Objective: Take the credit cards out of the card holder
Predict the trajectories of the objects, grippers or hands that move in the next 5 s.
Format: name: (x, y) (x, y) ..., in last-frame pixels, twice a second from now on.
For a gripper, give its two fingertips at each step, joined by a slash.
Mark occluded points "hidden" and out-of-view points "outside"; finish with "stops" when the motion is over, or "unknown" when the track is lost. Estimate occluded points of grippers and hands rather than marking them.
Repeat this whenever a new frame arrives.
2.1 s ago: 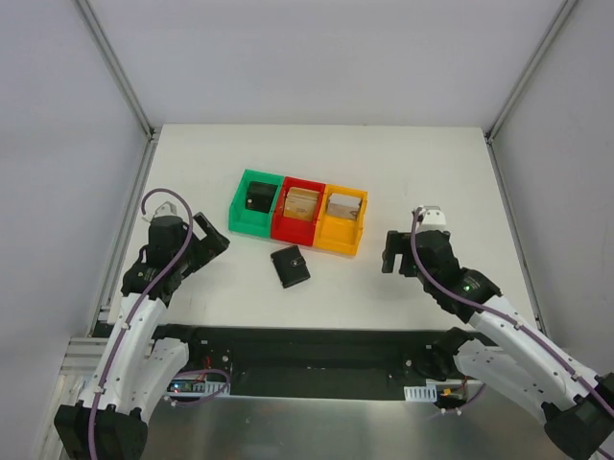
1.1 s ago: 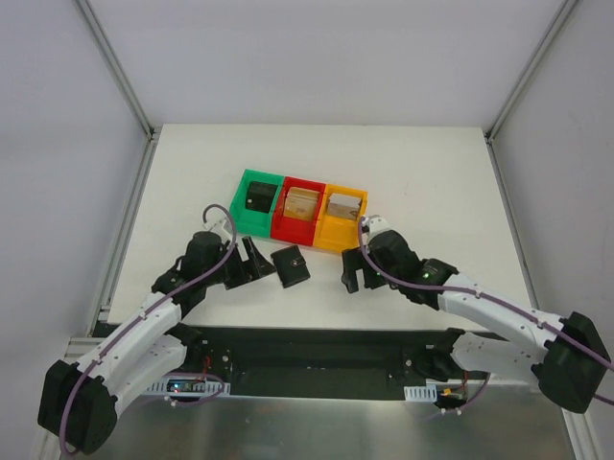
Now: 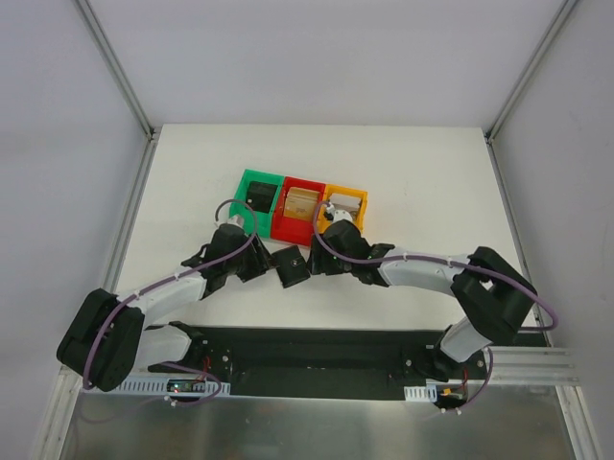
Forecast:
black card holder: (291, 266) (291, 266) (292, 267) (297, 273) (307, 284) stops
robot's left gripper: (267, 269)/(279, 263) (271, 272)/(280, 268) (278, 272)/(284, 270) (288, 279)/(294, 277) (296, 288)/(303, 287) (286, 283)/(298, 282) (287, 286)/(299, 284) (291, 286)/(299, 285) (294, 286)/(297, 285) (294, 286)/(297, 285) (284, 285)/(300, 282)
robot's right gripper: (308, 265)/(323, 264) (303, 272)/(314, 270) (301, 275)/(309, 273) (307, 285)/(314, 284) (315, 299)/(322, 296) (320, 296)/(334, 291) (320, 292)/(334, 289) (315, 293)/(325, 291) (313, 293)/(320, 293) stops

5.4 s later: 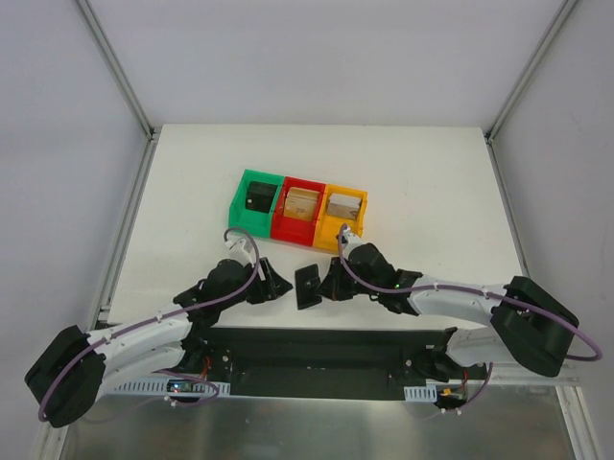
black card holder: (309, 287) (308, 278) (308, 270) (304, 268) (300, 266) (297, 264) (296, 262) (301, 257) (300, 254) stops
robot's left gripper: (277, 287)/(291, 284) (277, 278)/(291, 276) (282, 260)/(294, 261) (284, 260)/(291, 260) (290, 264)/(294, 267) (291, 262)/(292, 264) (291, 262)/(291, 263) (296, 256)/(296, 257) (297, 254)/(298, 254) (298, 247)/(299, 247) (299, 249)/(301, 250)
robot's right gripper: (316, 291)/(316, 291) (319, 291)/(319, 291) (318, 273)/(318, 273) (316, 271)/(316, 271) (311, 268)/(311, 268) (309, 268)/(309, 268) (309, 268)/(310, 268) (325, 261)/(341, 254) (326, 249)/(346, 245) (311, 249)/(330, 245) (306, 248)/(322, 245)

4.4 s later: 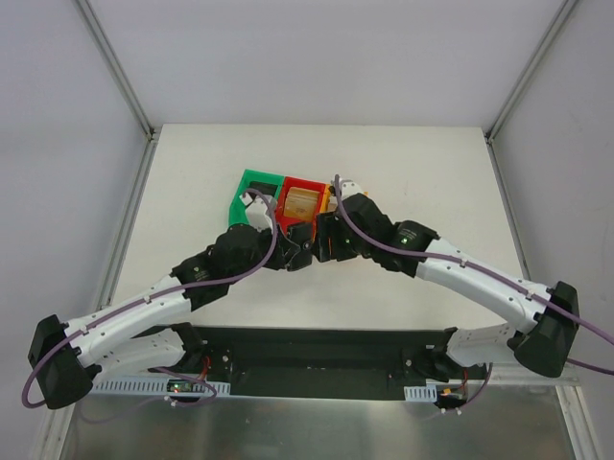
robot's right gripper: (313, 249)/(332, 245) (306, 247)/(323, 243) (306, 248)/(319, 246) (308, 247)/(314, 246) (308, 248)/(311, 247) (309, 248)/(309, 248) (310, 249)/(310, 249) (312, 250)/(312, 250) (319, 252)/(319, 252) (309, 252)/(327, 248) (299, 242)/(317, 240)

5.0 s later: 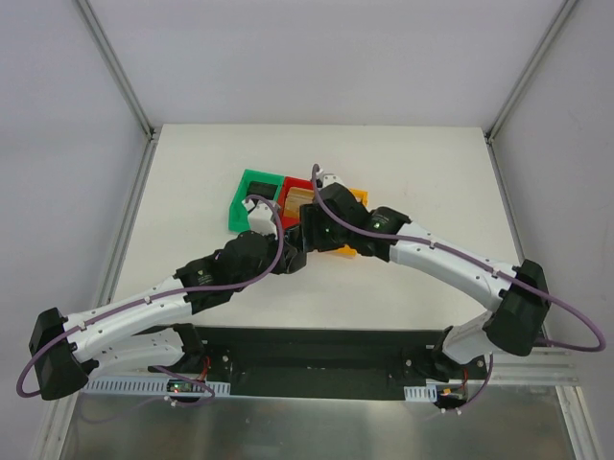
robot's right gripper: (299, 242)/(315, 240) (302, 246)/(314, 244) (304, 247)/(307, 246) (303, 248)/(305, 248) (300, 251)/(304, 250) (301, 252)/(301, 252) (304, 251)/(304, 251) (310, 252)/(310, 252) (308, 255)/(320, 253) (298, 250)/(313, 248) (300, 251)/(310, 250)

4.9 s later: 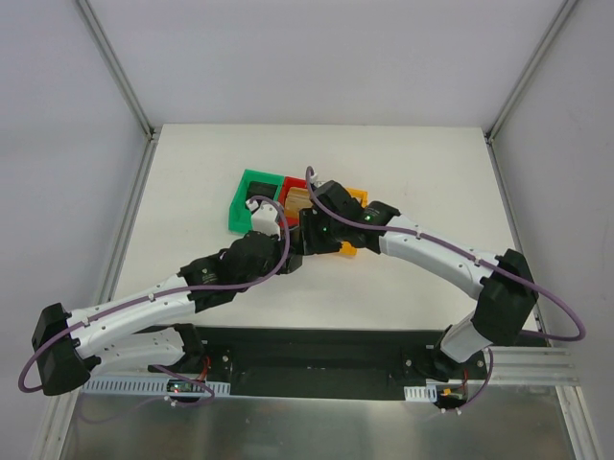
black card holder: (292, 249) (292, 250) (293, 250) (297, 250) (300, 250) (295, 249) (292, 249) (303, 260) (313, 267) stops
robot's left gripper: (292, 249)/(294, 249) (293, 249)/(295, 250) (294, 247)/(296, 248) (295, 247)/(297, 247) (295, 246)/(296, 246) (290, 245)/(292, 246) (289, 247)/(291, 247) (298, 255)/(299, 255) (308, 267)/(308, 268) stops
robot's right gripper: (299, 251)/(311, 250) (303, 252)/(303, 252) (306, 250)/(306, 250) (309, 252)/(309, 252) (311, 251)/(311, 251) (317, 252)/(317, 252) (320, 255)/(342, 251) (334, 249)/(352, 243) (331, 259)/(345, 253) (332, 260)/(345, 255) (327, 262)/(334, 257)

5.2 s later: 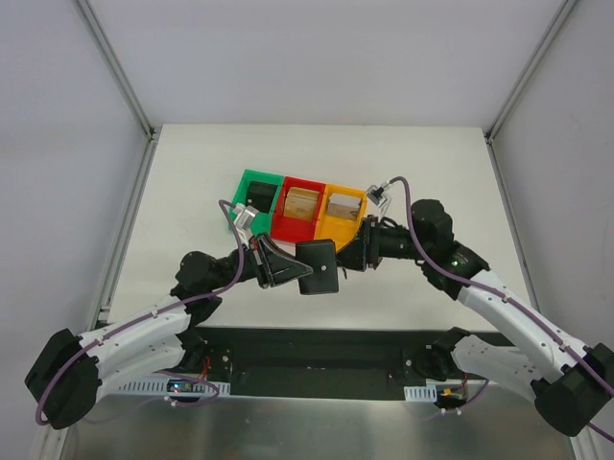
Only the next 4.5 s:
black card holder: (318, 266) (311, 267) (317, 266) (323, 264) (325, 265) (325, 267) (326, 269) (325, 268) (326, 259) (330, 259)
robot's right gripper: (326, 261)/(331, 258) (324, 267)/(324, 267) (332, 262)/(332, 262) (339, 262)/(339, 262) (338, 263)/(338, 263) (344, 264)/(344, 264) (341, 266)/(341, 266) (338, 268)/(348, 264) (332, 264)/(350, 256) (331, 255)/(353, 247)

